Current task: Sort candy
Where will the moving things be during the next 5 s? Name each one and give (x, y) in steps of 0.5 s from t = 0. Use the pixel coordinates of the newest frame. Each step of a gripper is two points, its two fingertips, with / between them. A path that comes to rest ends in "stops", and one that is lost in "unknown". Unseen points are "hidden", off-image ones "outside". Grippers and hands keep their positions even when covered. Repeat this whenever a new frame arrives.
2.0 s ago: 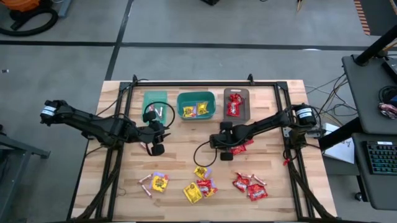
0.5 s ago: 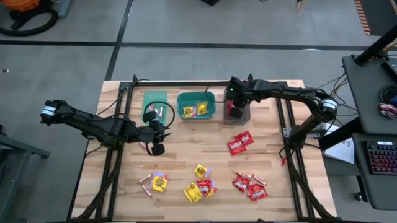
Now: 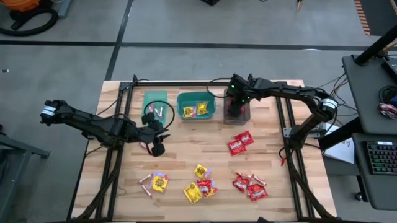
robot's left gripper: (168, 131)/(169, 135) (158, 148)/(159, 151) (151, 152)/(153, 154) (150, 147)/(154, 148) (143, 144)/(147, 144) (141, 143)/(145, 143) (141, 145)/(145, 145) (147, 147)/(150, 147) (156, 148)/(156, 148) (160, 131)/(160, 131) (158, 146)/(161, 149)
robot's right gripper: (232, 104)/(235, 100) (221, 115)/(223, 110) (219, 118)/(220, 113) (219, 118)/(221, 113) (222, 119)/(223, 114) (221, 118)/(222, 113) (220, 118)/(222, 113) (222, 119)/(223, 114) (224, 121)/(225, 116) (225, 125)/(226, 120) (224, 130)/(225, 125)

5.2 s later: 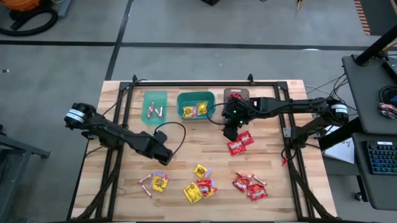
robot's left gripper: (156, 145)/(161, 149) (157, 145)/(159, 148) (161, 148)/(161, 148) (164, 129)/(164, 129) (154, 101)/(154, 101) (154, 99)/(157, 101) (161, 104)/(166, 107) (175, 136)/(178, 143) (178, 150)/(181, 157) stops
robot's right gripper: (222, 130)/(224, 126) (222, 133)/(223, 128) (222, 137)/(223, 132) (215, 141)/(215, 136) (213, 139)/(213, 134) (211, 134)/(212, 128) (215, 141)/(216, 136) (237, 157)/(241, 154) (238, 155)/(243, 150) (232, 150)/(238, 145) (231, 149)/(232, 148)

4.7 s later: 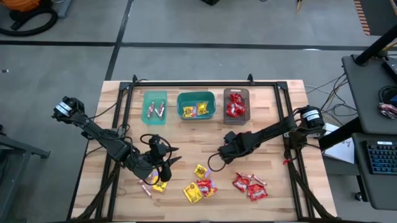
red candy packet: hidden hidden (230, 139) (231, 108) (233, 108) hidden hidden hidden hidden hidden (231, 109)
robot's left gripper: (179, 150)/(181, 156) (178, 150)/(181, 156) (178, 151)/(180, 158) (178, 153)/(180, 160) (178, 153)/(180, 160) (174, 164)/(176, 170) (152, 181)/(155, 186) (139, 178)/(143, 183) (140, 179)/(143, 182) (148, 175)/(148, 175) (158, 166)/(158, 166)
robot's right gripper: (231, 150)/(237, 146) (231, 150)/(231, 149) (230, 144)/(230, 143) (234, 109)/(235, 109) (230, 101)/(233, 100) (221, 109)/(226, 105) (217, 121)/(220, 116) (215, 121)/(218, 116) (215, 121)/(218, 116) (214, 122)/(217, 117) (212, 126)/(214, 121)

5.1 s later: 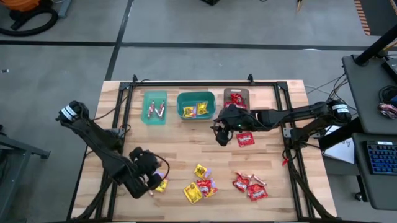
pink candy roll: hidden (171, 153) (174, 134) hidden hidden hidden (159, 104) stops
robot's left gripper: (159, 164)/(160, 164) (170, 154)/(170, 155) (173, 128)/(173, 128) (153, 102)/(153, 102) (148, 99)/(152, 101) (166, 114)/(170, 119) (174, 143)/(176, 149) stops
robot's right gripper: (211, 127)/(214, 121) (205, 137)/(206, 131) (205, 148)/(205, 141) (205, 148)/(205, 141) (205, 149)/(205, 142) (208, 151)/(209, 146) (222, 154)/(225, 150) (235, 163)/(238, 159) (243, 174)/(246, 169) (240, 177)/(242, 171) (237, 181)/(239, 175)

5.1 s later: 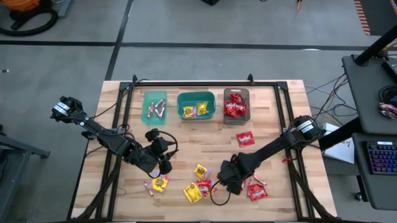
red candy packet: (239, 182) hidden (218, 156) (212, 153) (208, 151) stops
robot's left gripper: (176, 144)/(178, 149) (176, 144)/(178, 149) (176, 144)/(179, 150) (181, 149)/(184, 155) (181, 155)/(183, 161) (181, 155)/(183, 162) (182, 155)/(183, 161) (182, 155)/(183, 161) (182, 155)/(183, 161) (179, 159)/(180, 165) (181, 160)/(181, 165)
robot's right gripper: (236, 179)/(238, 174) (233, 172)/(233, 172) (226, 158)/(226, 158) (211, 153)/(211, 153) (211, 128)/(211, 128) (209, 149)/(209, 148) (206, 152)/(207, 146) (208, 154)/(209, 147) (208, 154)/(209, 148) (209, 153)/(209, 151) (209, 152)/(209, 151)

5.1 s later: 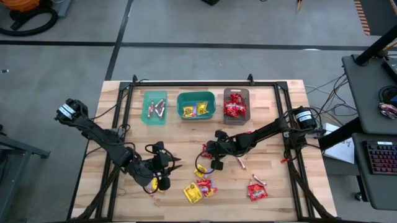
red candy packet: (208, 151) (208, 151) (207, 149) (217, 121) (229, 109) stops
robot's left gripper: (181, 160)/(182, 165) (181, 161)/(182, 165) (181, 160)/(182, 165) (181, 160)/(182, 164) (181, 160)/(182, 164) (176, 167)/(177, 171) (157, 177)/(159, 180) (157, 172)/(161, 174) (156, 174)/(160, 178) (161, 173)/(161, 173) (170, 163)/(170, 163)
robot's right gripper: (209, 152)/(209, 151) (209, 152)/(209, 151) (208, 150)/(208, 150) (216, 126)/(216, 126) (239, 97)/(240, 97) (230, 105)/(235, 101) (225, 138)/(228, 132) (226, 140)/(229, 133) (226, 140)/(229, 133) (226, 140)/(229, 133) (209, 134)/(211, 126)

